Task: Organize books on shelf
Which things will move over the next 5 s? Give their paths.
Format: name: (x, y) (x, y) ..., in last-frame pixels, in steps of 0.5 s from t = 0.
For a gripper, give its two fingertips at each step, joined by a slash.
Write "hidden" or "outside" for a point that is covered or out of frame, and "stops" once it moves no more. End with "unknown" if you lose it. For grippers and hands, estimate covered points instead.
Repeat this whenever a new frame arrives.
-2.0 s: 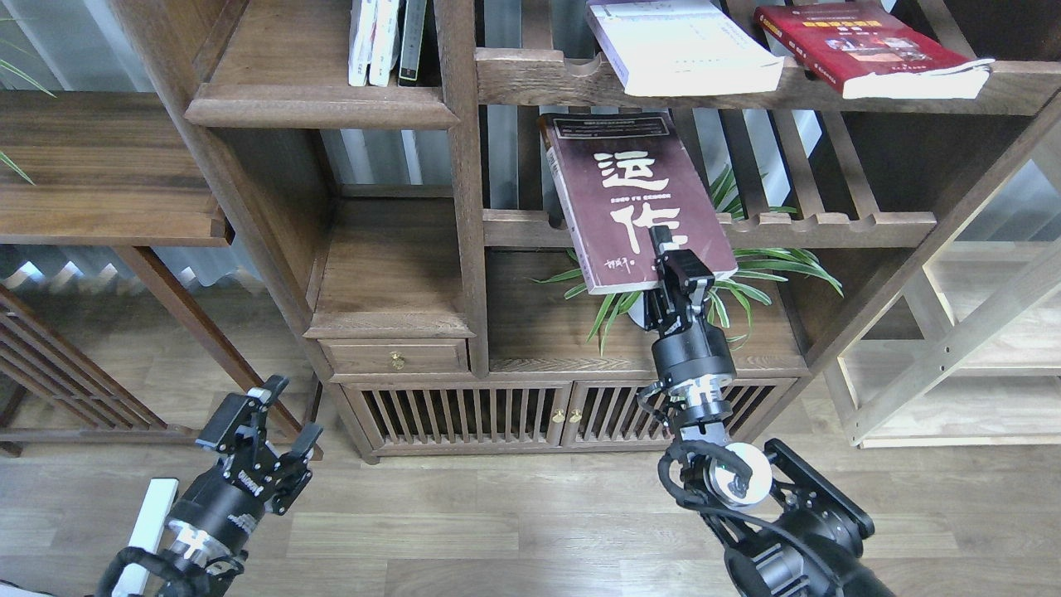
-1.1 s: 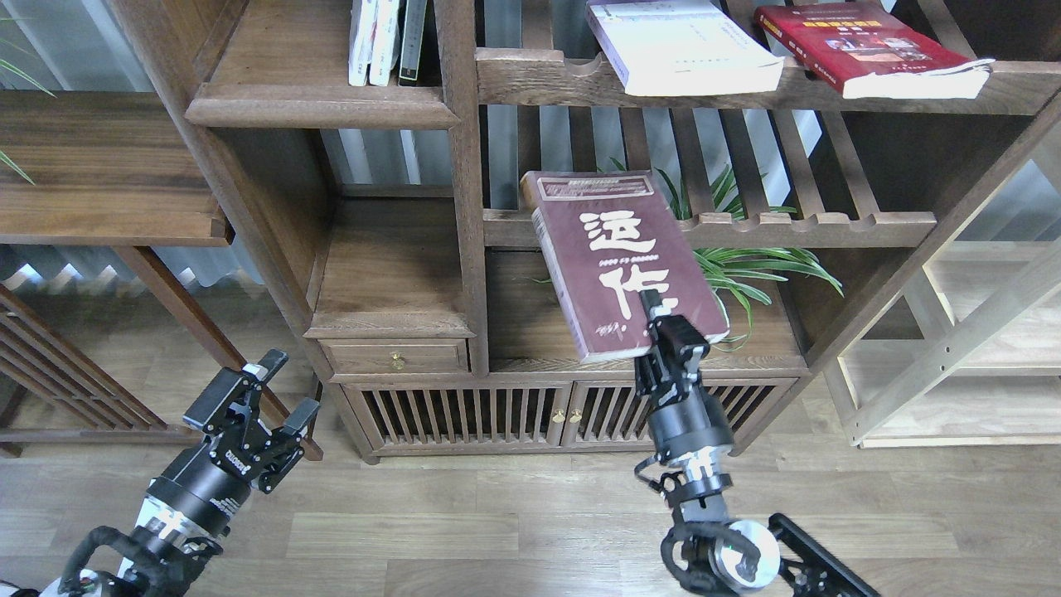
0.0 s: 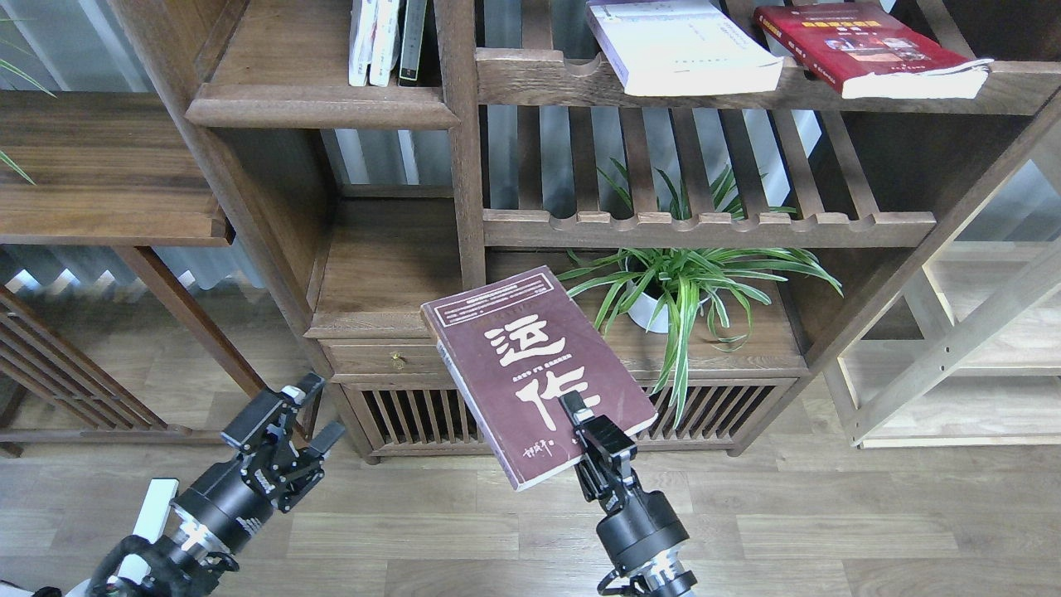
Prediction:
maroon book with white characters: (537, 375) (498, 396) (477, 412) (462, 421) (460, 423) (461, 423) (462, 423) (458, 418) (450, 413) (434, 407) (393, 399)
robot's left gripper: (311, 381)/(368, 417) (356, 405)/(407, 451) (400, 421)/(447, 478) (418, 409)/(465, 467) (431, 399)/(478, 458) (429, 397)/(475, 457) (448, 401)/(472, 430) (461, 412)/(466, 418) (454, 408)/(454, 408) (440, 404)/(440, 404) (409, 387)/(409, 387)
robot's right gripper: (570, 398)/(568, 398) (530, 417)/(528, 418) (520, 425)/(518, 427) (502, 438)/(499, 440) (500, 437)/(497, 439) (500, 439)/(497, 441) (500, 439)/(497, 441) (500, 439)/(497, 442) (511, 433)/(484, 452) (524, 429)/(462, 481) (549, 424)/(488, 471)

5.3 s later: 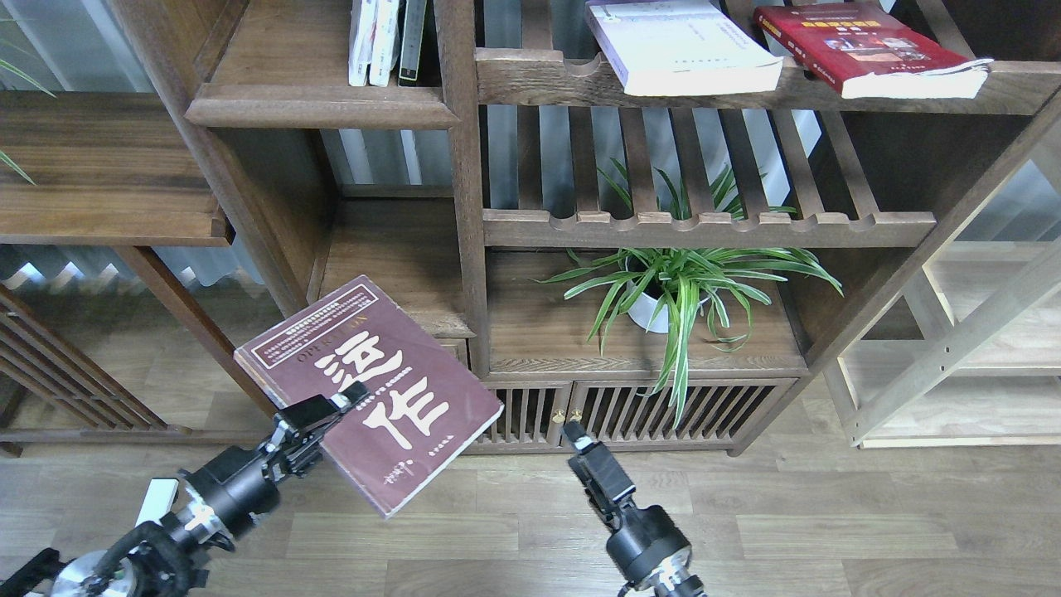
maroon book with white characters: (370, 395) (298, 346) (270, 313) (192, 277) (116, 200) (107, 92) (116, 50) (116, 31) (116, 12) (149, 0) (218, 0)
robot's left gripper: (380, 393)/(380, 393) (310, 359)/(310, 359) (293, 323)/(293, 323) (206, 290)/(206, 290) (139, 244)/(139, 244) (90, 93)/(90, 93) (106, 36)/(106, 36) outside outside outside outside
robot's right gripper: (593, 423)/(535, 463) (646, 418)/(587, 446) (671, 398)/(609, 419) (675, 396)/(613, 417) (676, 396)/(613, 417) (675, 396)/(613, 416) (679, 394)/(617, 414) (678, 393)/(616, 413) (676, 378)/(613, 398) (677, 371)/(614, 389) (678, 367)/(615, 385)

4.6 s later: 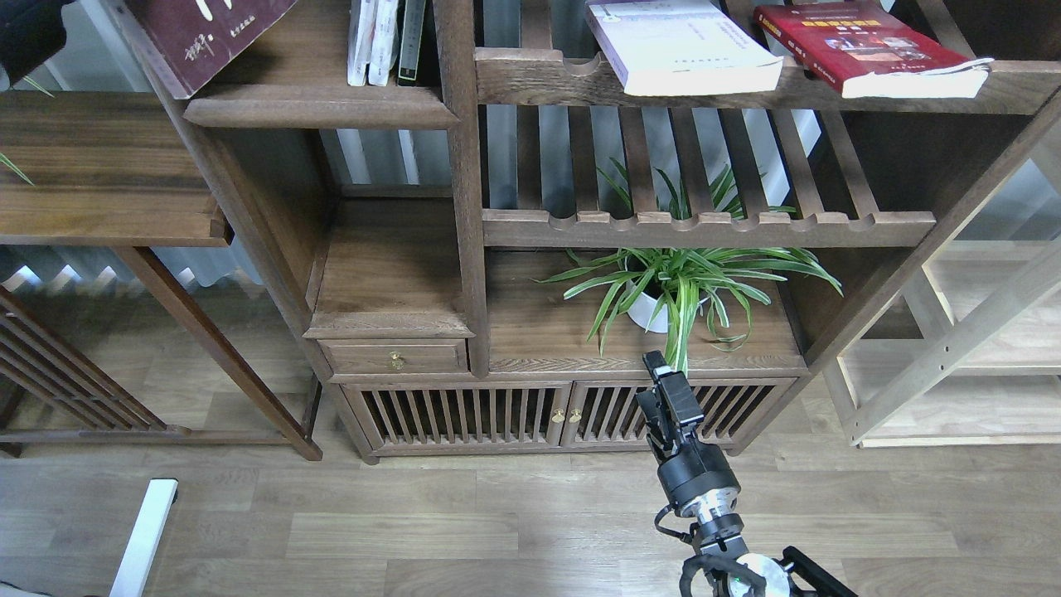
maroon book with white characters: (174, 0) (236, 0) (272, 0) (302, 0) (316, 0) (323, 3) (317, 7) (319, 9) (322, 10) stops
robot's left gripper: outside outside outside outside outside outside outside outside outside outside outside/(304, 19)
robot's right gripper: (678, 369)/(614, 387) (679, 367)/(616, 384) (691, 371)/(627, 385) (699, 377)/(635, 389) (701, 386)/(637, 398) (700, 387)/(636, 399) (700, 387)/(636, 399) (700, 392)/(636, 403) (699, 408)/(636, 419) (705, 425)/(641, 434) (704, 447)/(640, 456)

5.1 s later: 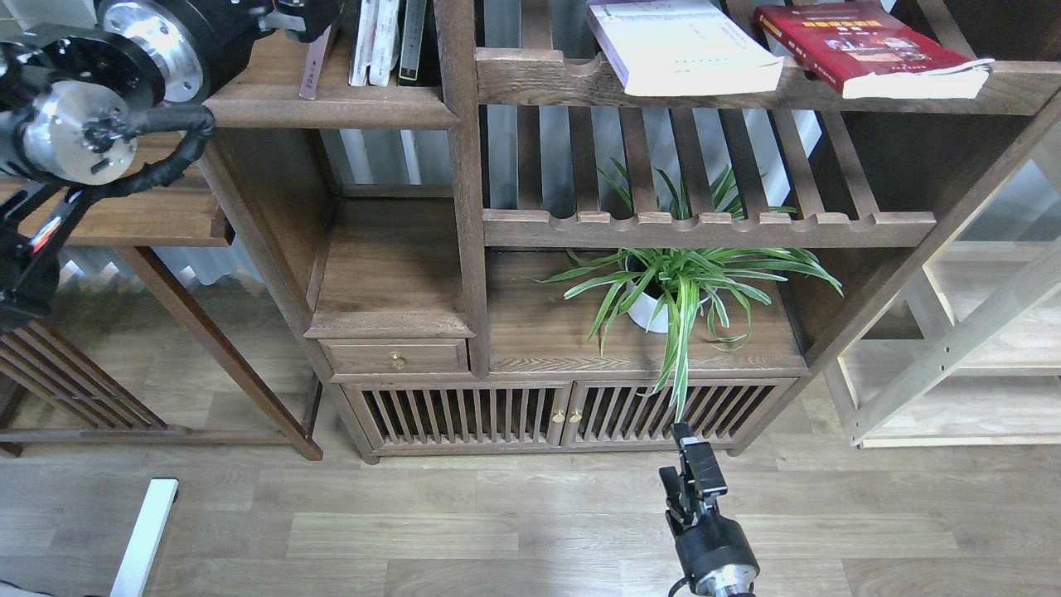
robot's left gripper: outside/(303, 14) outside outside outside outside outside/(391, 36) (273, 30)/(363, 105) (261, 59)/(352, 118) (241, 64)/(332, 117) (245, 60)/(337, 116) (233, 57)/(326, 112)
robot's right gripper: (701, 448)/(638, 458) (688, 440)/(625, 452) (688, 390)/(623, 402) (695, 330)/(628, 339) (711, 279)/(640, 292) (735, 259)/(661, 266) (753, 235)/(676, 240) (751, 193)/(673, 199) (750, 182)/(670, 191) (828, 94)/(739, 92) (869, 125)/(781, 115)

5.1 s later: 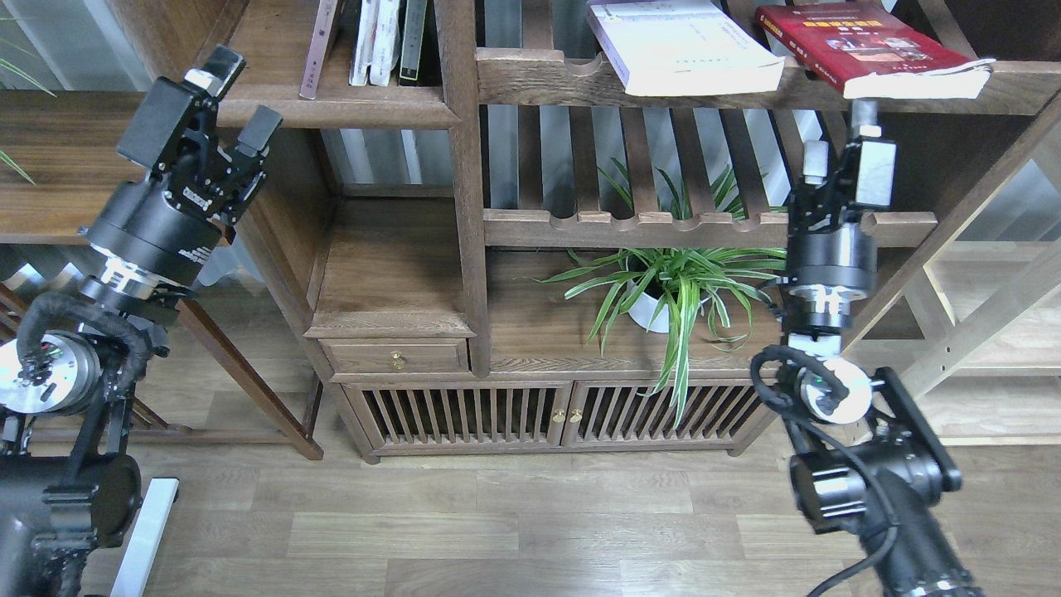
red book with yellow title: (869, 46) (869, 46) (869, 46) (869, 46) (869, 46) (869, 46) (866, 42) (871, 36) (911, 45) (947, 54) (909, 54)
robot's left gripper: (230, 57)/(324, 111) (220, 52)/(315, 106) (218, 50)/(314, 105) (211, 47)/(309, 102) (195, 44)/(295, 99) (181, 44)/(283, 101) (181, 40)/(284, 99) (168, 38)/(273, 96) (180, 41)/(284, 100) stops
robot's right gripper: (869, 130)/(782, 120) (964, 113)/(864, 117) (933, 117)/(837, 129) (966, 96)/(864, 113) (950, 90)/(851, 110) (952, 68)/(852, 91) (931, 59)/(840, 85) (869, 36)/(866, 36) (943, 23)/(939, 24) (972, 43)/(965, 44) (903, 74)/(819, 87)

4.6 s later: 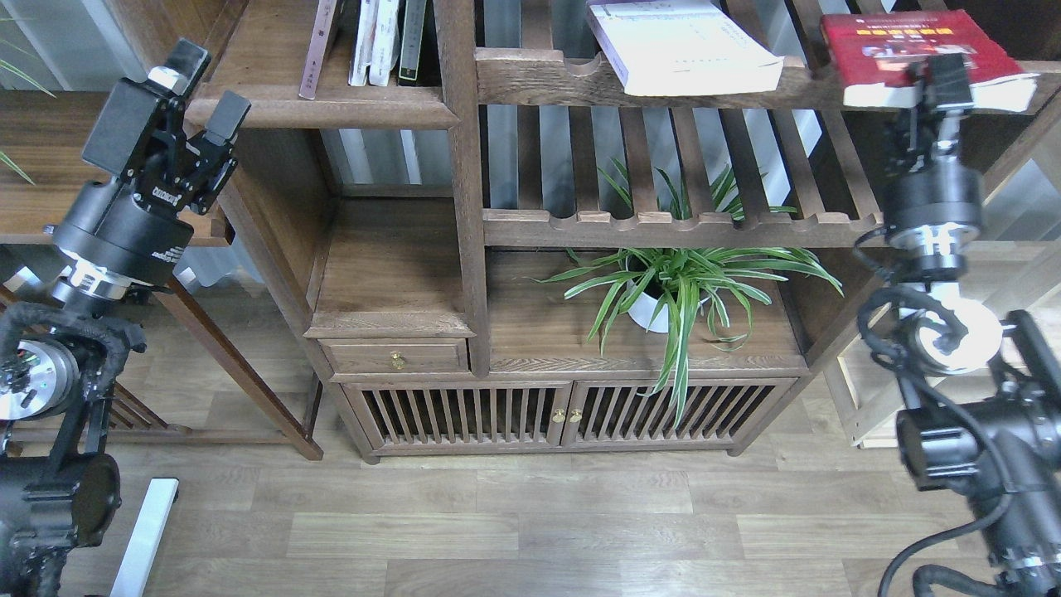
red book with yellow title: (922, 58) (904, 52) (886, 46) (874, 30) (902, 17) (950, 22) (993, 37) (974, 137) (924, 230) (763, 303) (693, 278)
robot's left gripper: (190, 41)/(292, 101) (185, 41)/(288, 101) (186, 42)/(289, 102) (186, 43)/(289, 103) (180, 43)/(283, 102) (189, 50)/(290, 108) (196, 54)/(295, 113) (220, 63)/(314, 122) (243, 87)/(331, 145) (285, 115)/(364, 181) (295, 185)/(371, 244)
robot's right gripper: (917, 63)/(908, 64) (920, 69)/(829, 84) (932, 60)/(840, 75) (890, 47)/(856, 52) (878, 43)/(874, 43) (955, 30)/(950, 30) (1009, 55)/(1003, 55) (975, 181)/(970, 180) (931, 298)/(927, 298) (772, 332)/(767, 332) (685, 305)/(680, 306)

